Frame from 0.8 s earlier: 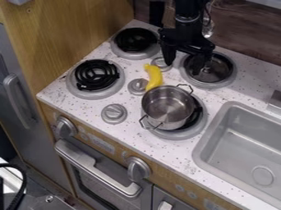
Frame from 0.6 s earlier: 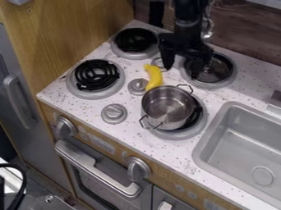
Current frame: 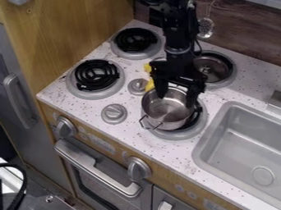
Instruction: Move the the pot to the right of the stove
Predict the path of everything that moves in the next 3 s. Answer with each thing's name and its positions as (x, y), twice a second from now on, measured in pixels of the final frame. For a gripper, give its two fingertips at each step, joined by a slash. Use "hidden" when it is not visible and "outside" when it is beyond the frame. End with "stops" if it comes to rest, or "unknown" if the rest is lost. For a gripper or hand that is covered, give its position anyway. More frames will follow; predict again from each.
small steel pot: (168, 107) (168, 107) (168, 107) (143, 84) (117, 73) (98, 74) (94, 72)
black robot gripper: (161, 97)/(189, 107) (167, 118)/(193, 129) (175, 121)/(187, 126) (158, 94)/(164, 97) (137, 82)/(140, 84) (118, 81)/(121, 82) (113, 79)/(117, 81)

